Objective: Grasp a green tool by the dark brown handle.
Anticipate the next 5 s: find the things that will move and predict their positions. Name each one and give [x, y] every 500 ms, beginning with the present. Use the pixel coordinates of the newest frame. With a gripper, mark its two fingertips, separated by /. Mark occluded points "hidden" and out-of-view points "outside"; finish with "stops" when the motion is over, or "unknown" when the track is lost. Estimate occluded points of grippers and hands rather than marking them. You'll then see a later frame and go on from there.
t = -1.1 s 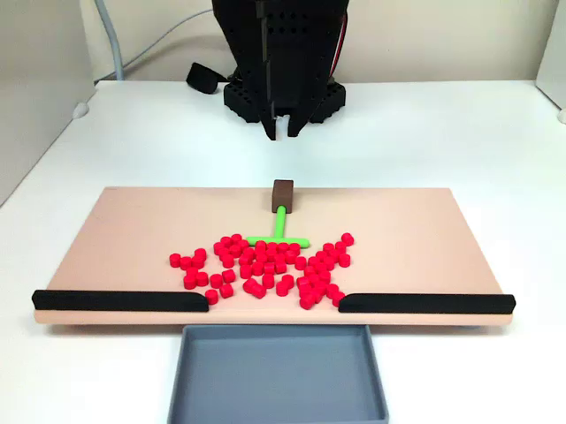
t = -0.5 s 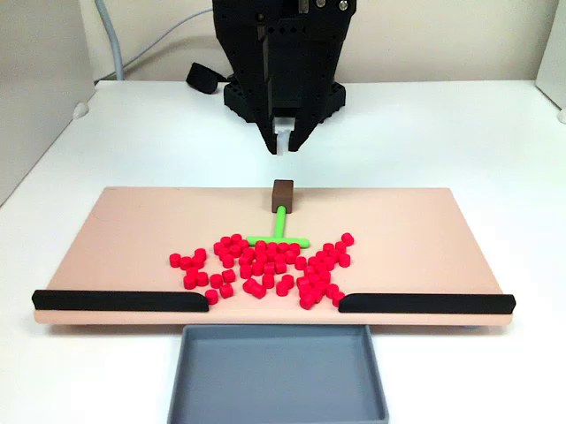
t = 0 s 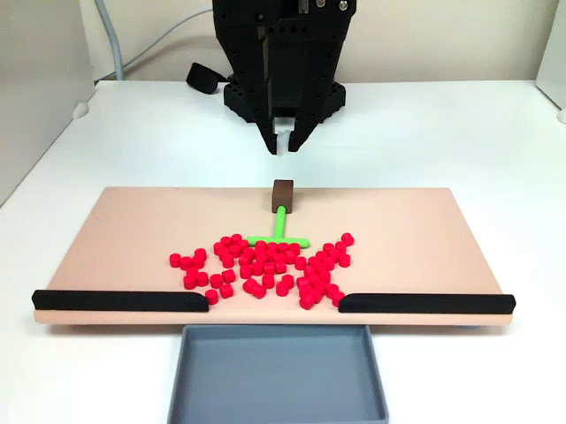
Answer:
black robot gripper: [276, 154]/[290, 151] [276, 156]/[290, 153] [276, 158]/[291, 155] [273, 154]/[288, 151] [269, 156]/[286, 155] [265, 165]/[291, 165] [264, 178]/[314, 180] [259, 189]/[311, 191] [261, 192]/[305, 193] [263, 194]/[299, 194] [264, 185]/[296, 185]

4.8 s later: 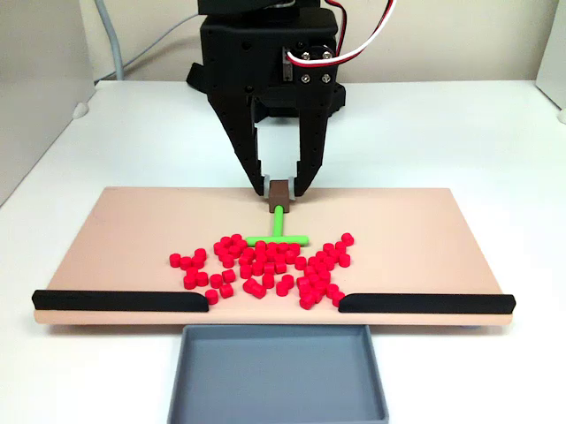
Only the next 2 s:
green tool with brown handle: [278, 214] [279, 188] [279, 164] stops
black robot gripper: [264, 195]/[295, 195] [265, 170]/[298, 171] [265, 147]/[299, 148] stops

